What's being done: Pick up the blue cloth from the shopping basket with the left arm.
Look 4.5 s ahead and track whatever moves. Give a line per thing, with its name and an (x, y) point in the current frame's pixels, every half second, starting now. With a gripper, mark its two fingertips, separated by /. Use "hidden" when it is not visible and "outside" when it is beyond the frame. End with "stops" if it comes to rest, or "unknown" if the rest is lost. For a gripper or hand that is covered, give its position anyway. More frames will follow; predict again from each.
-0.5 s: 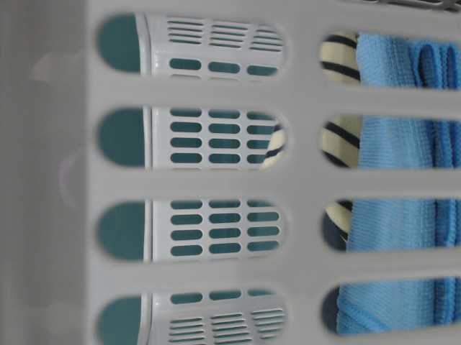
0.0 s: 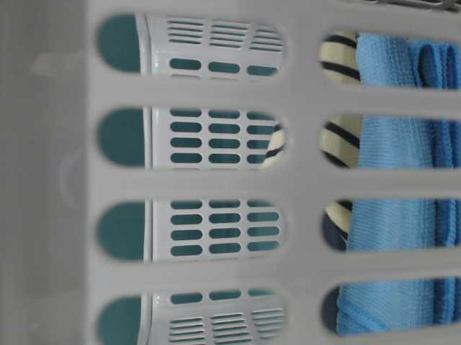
robot gripper: outside outside (300, 214)/(270, 184) (389, 207)/(364, 183) (451, 201)/(429, 183) outside outside outside outside outside

